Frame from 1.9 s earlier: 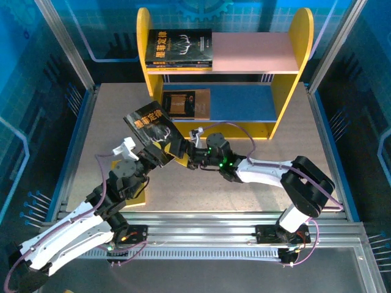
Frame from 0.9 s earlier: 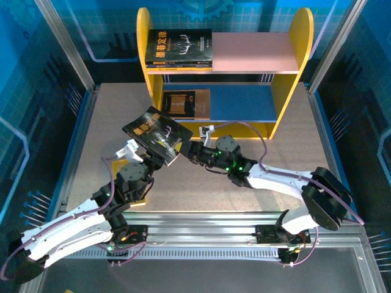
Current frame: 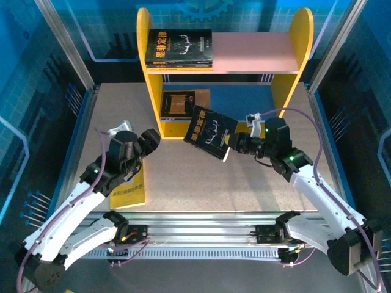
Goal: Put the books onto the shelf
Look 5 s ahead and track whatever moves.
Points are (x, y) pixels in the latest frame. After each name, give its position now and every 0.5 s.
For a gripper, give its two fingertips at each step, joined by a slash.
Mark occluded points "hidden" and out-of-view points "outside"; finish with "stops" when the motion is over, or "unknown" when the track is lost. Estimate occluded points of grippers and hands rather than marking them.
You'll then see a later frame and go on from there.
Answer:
black book with antler cover: (211, 132) (205, 115) (197, 104) (190, 99) (188, 99) (188, 100) stops
robot's left gripper: (143, 142)/(155, 133) (153, 139)/(165, 132) (155, 138)/(166, 131) (152, 138)/(163, 130) stops
robot's right gripper: (226, 139)/(228, 139) (222, 120)/(224, 121) (214, 108)/(215, 109) (209, 102)/(209, 102) (208, 101)/(208, 102) (207, 102)/(208, 103) (206, 102)/(207, 103) stops

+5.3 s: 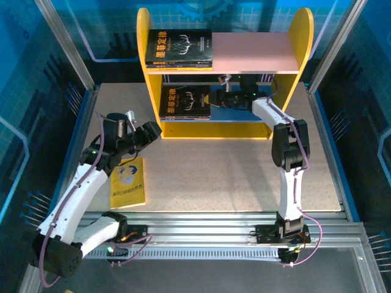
robot's left gripper: (149, 137)/(160, 129) (149, 137)/(160, 129) (150, 139)/(160, 131) (150, 139)/(160, 131) (150, 139)/(160, 131) (150, 140)/(160, 131) (132, 156)/(145, 147) (120, 186)/(135, 173) (117, 195)/(131, 180) (110, 178)/(122, 163) (111, 178)/(123, 166)
robot's right gripper: (204, 100)/(207, 102) (205, 98)/(211, 100) (210, 104)/(217, 105) (205, 112)/(212, 112) (204, 112)/(211, 113) (204, 113)/(210, 113) (211, 116)/(220, 115) (201, 148)/(211, 146) (176, 166)/(186, 161) (164, 170)/(174, 165) (164, 171)/(174, 165)

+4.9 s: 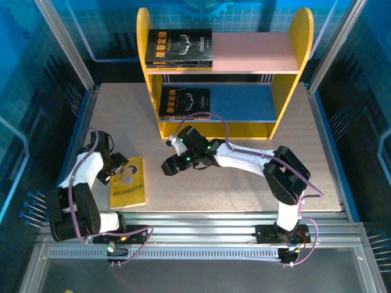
yellow book with cartoon cover: (128, 182) (131, 182) (152, 185) (157, 187) (161, 187) (180, 182) (186, 179) stops
robot's left gripper: (110, 178)/(123, 165) (115, 181)/(128, 169) (140, 180)/(152, 169) (144, 180)/(158, 170) (141, 185)/(156, 178) (160, 181)/(175, 175) (169, 176)/(183, 171) (170, 177)/(184, 172) (170, 177)/(185, 172) (172, 178)/(186, 173) (182, 171)/(195, 167)
robot's right gripper: (164, 170)/(174, 164) (164, 171)/(174, 165) (173, 178)/(185, 173) (179, 183)/(191, 179) (174, 180)/(182, 178) (183, 164)/(188, 163) (196, 165)/(204, 164) (197, 167)/(205, 166) (199, 173)/(203, 173) (200, 174)/(202, 174) (193, 171)/(194, 171)

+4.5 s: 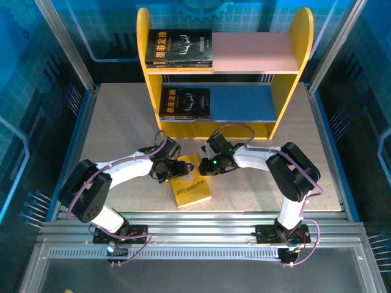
yellow book with cartoon cover: (188, 180) (187, 177) (188, 174) (189, 174) (187, 171) (188, 160) (192, 137) (196, 121) stops
robot's left gripper: (172, 178)/(186, 173) (182, 171)/(195, 167) (180, 172)/(190, 170) (180, 172)/(185, 171) (180, 170)/(185, 170) (183, 156)/(187, 156) (186, 136)/(189, 135) (192, 122)/(195, 120) (193, 118)/(195, 116) (190, 123)/(196, 117) (183, 125)/(189, 119)
robot's right gripper: (200, 174)/(202, 174) (193, 171)/(194, 171) (192, 172)/(195, 171) (191, 172)/(196, 172) (196, 172)/(205, 171) (205, 159)/(215, 158) (210, 153)/(224, 154) (207, 147)/(219, 151) (207, 137)/(210, 140) (210, 137)/(211, 138) (210, 136)/(212, 136)

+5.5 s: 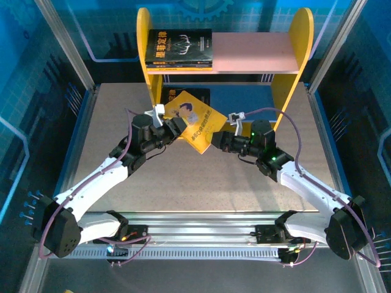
yellow book with cartoon cover: (194, 122) (190, 121) (188, 119) (189, 118) (192, 115) (196, 106) (194, 101) (190, 99) (187, 98) stops
robot's left gripper: (185, 124)/(187, 122) (182, 126)/(184, 124) (181, 122)/(183, 121) (182, 120)/(183, 118) (180, 121)/(182, 119) (165, 126)/(173, 119) (145, 138)/(154, 130) (142, 140)/(151, 132) (138, 141)/(148, 132) stops
robot's right gripper: (208, 137)/(209, 137) (208, 137)/(211, 139) (204, 136)/(210, 140) (198, 140)/(204, 144) (201, 136)/(202, 137) (218, 117)/(220, 118) (213, 116)/(214, 116) (206, 108)/(207, 108) stops

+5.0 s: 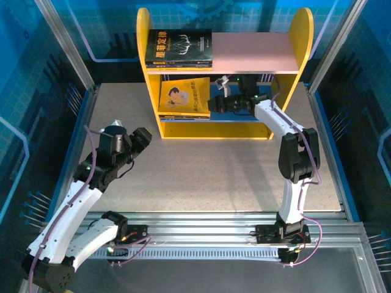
robot's left gripper: (138, 142)/(147, 133) (138, 143)/(147, 134) (137, 143)/(147, 134) (137, 143)/(147, 134) (137, 143)/(146, 133) (136, 143)/(145, 133) (136, 143)/(146, 133) (135, 142)/(145, 133) (135, 141)/(147, 132) (129, 121)/(150, 114) (118, 112)/(142, 106)
robot's right gripper: (204, 107)/(205, 107) (203, 105)/(206, 105) (204, 107)/(212, 107) (206, 106)/(214, 106) (203, 103)/(212, 103) (202, 104)/(210, 104) (201, 105)/(210, 105) (201, 105)/(210, 105) (204, 108)/(214, 108) (221, 119)/(238, 116) (253, 119)/(276, 118)

